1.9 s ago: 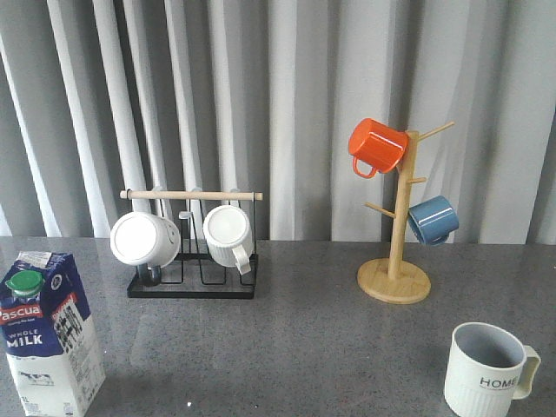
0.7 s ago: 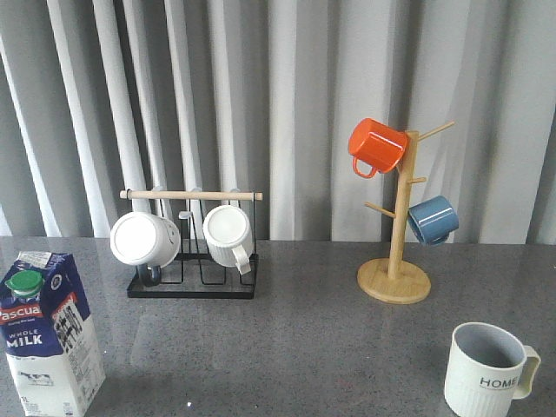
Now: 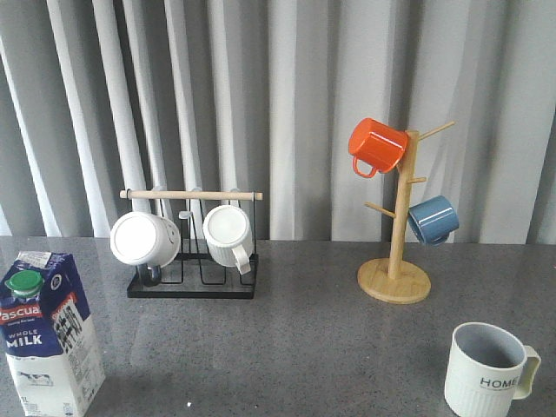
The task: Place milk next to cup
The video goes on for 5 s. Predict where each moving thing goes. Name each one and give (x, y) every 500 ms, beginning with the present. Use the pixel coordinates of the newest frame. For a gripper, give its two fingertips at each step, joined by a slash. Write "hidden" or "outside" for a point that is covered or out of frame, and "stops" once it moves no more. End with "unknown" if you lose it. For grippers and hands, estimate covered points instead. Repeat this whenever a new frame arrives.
robot's right gripper: outside outside outside outside outside outside outside outside (542, 401)/outside (554, 393)/outside (545, 391)/outside

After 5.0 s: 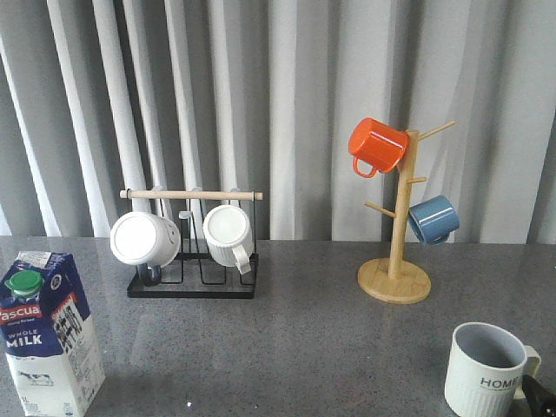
white HOME mug: (488, 371) (488, 371) (488, 369) (427, 356) (363, 348) (323, 355) (315, 360) stops
robot's right gripper: (545, 391)/outside (536, 380)/outside (538, 376)/(540, 376) (498, 354)/(501, 355) (407, 343)/(410, 343) (358, 357)/(360, 357) (356, 360)/(358, 360) (354, 359)/(360, 358) (342, 363)/(357, 360) (362, 378)/(379, 374) (393, 366)/(409, 360)

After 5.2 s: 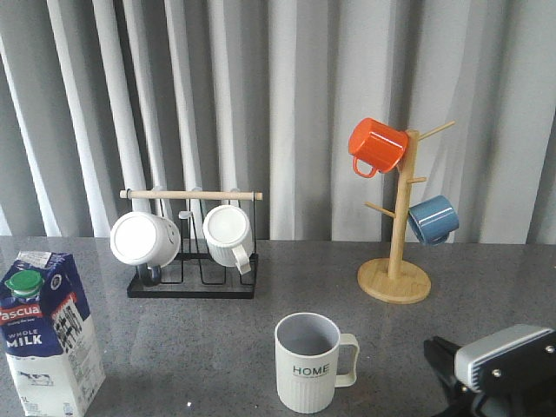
robot's left gripper: outside outside outside outside outside outside outside outside/(5, 331) outside/(38, 298) outside/(43, 300) outside/(57, 297)
robot's right gripper: (423, 356)/(429, 354) outside outside outside stops

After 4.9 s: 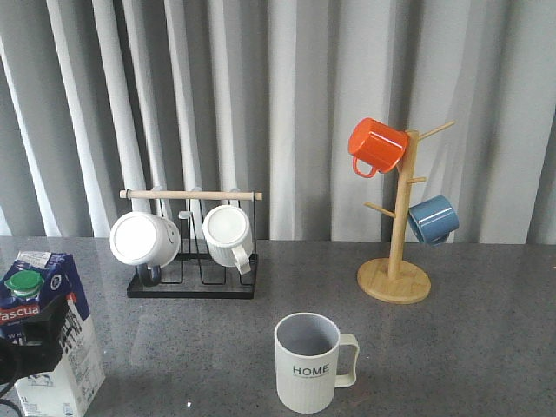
blue and white milk carton: (51, 335) (51, 335) (49, 335) (47, 336) (58, 280) (159, 277) (223, 307) (224, 321) (224, 326) stops
robot's left gripper: outside/(53, 301) (4, 291)/(64, 290) (23, 298)/(53, 297) (22, 299)/(52, 299) (19, 238)/(52, 235) (130, 234)/(160, 234) (202, 265)/(232, 265) (208, 280)/(238, 278) (205, 289)/(235, 285) stops

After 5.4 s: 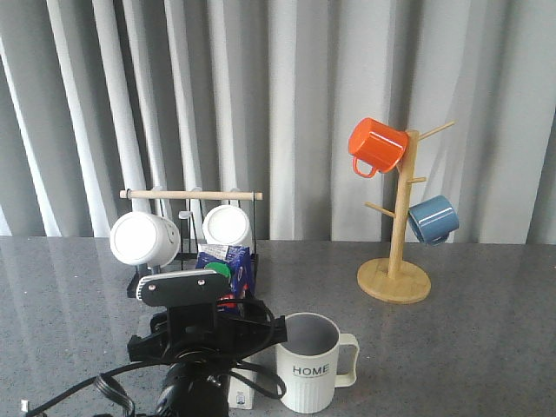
robot's left gripper: (197, 300)/(243, 294) (196, 290)/(255, 286) (145, 183)/(202, 178) (11, 126)/(11, 126) (100, 113)/(100, 113) (147, 221)/(147, 221) outside outside outside stops

